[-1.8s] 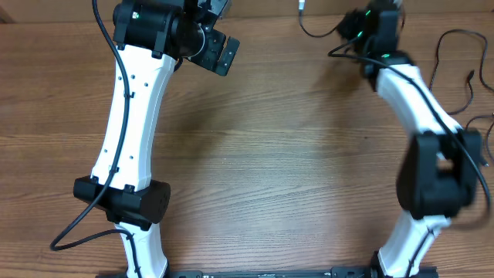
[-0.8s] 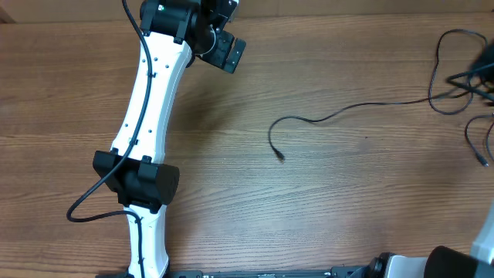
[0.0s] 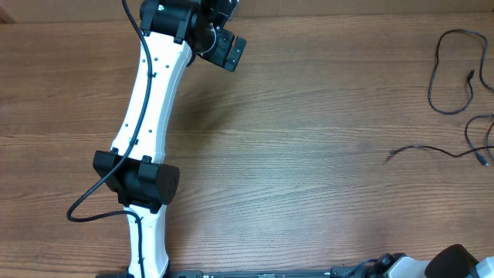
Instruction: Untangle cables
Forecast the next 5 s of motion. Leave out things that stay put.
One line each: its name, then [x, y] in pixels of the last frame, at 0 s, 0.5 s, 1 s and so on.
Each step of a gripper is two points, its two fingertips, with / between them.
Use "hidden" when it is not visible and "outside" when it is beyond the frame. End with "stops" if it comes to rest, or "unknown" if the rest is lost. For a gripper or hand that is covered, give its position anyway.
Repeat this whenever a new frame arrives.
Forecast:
black USB cable: [445, 152] [471, 172] [477, 181] hidden [486, 174] [484, 168] [481, 176] [481, 176] hidden [481, 176] [481, 176]
robot's left gripper: [201, 42]/[237, 57] [201, 41]/[238, 56] [202, 36]/[239, 51] [202, 35]/[239, 49] [201, 38]/[239, 52] [201, 40]/[238, 54] [202, 36]/[239, 50] [203, 29]/[241, 42] [202, 32]/[240, 46] [200, 37]/[237, 51] [200, 37]/[237, 50]
robot's right gripper: outside outside outside outside outside outside outside outside [365, 2]/outside [401, 194]/outside [352, 145]/[401, 121]

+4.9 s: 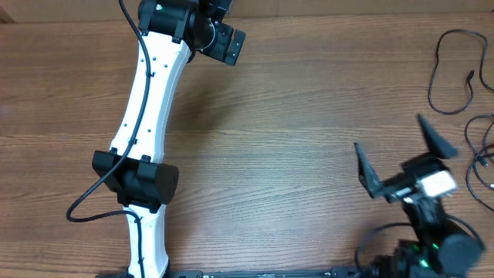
robot's left gripper: [200, 37]/[237, 50] [200, 38]/[238, 51] [200, 37]/[238, 51] [205, 38]/[242, 51] [205, 38]/[242, 51] [206, 35]/[243, 48] [207, 34]/[244, 47] [207, 34]/[244, 48] [207, 34]/[244, 48] [195, 45]/[232, 60] [177, 62]/[217, 78]
robot's right gripper: [359, 143]/[412, 117] [345, 144]/[387, 123] [340, 145]/[379, 126] [361, 165]/[398, 170] [374, 171]/[411, 181] [374, 171]/[412, 181] [387, 155]/[429, 166] [384, 150]/[427, 159] stops

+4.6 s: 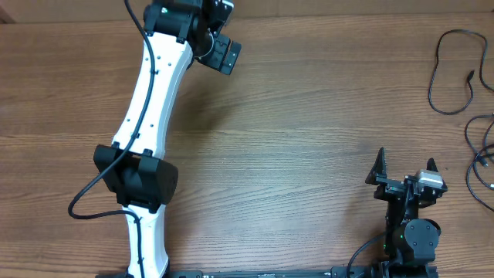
robot's left gripper: [194, 47]/[230, 62] [172, 81]/[212, 96] [162, 146]/[202, 159] [146, 153]/[188, 163] [126, 162]/[170, 164] stops
robot's right gripper: [383, 150]/[427, 158] [383, 150]/[427, 159] [383, 150]/[426, 159] [383, 150]/[427, 159] [383, 150]/[427, 159] [383, 150]/[427, 159] [383, 150]/[427, 159] [383, 150]/[427, 159] [383, 150]/[427, 159] [379, 150]/[422, 157] [359, 153]/[400, 153]

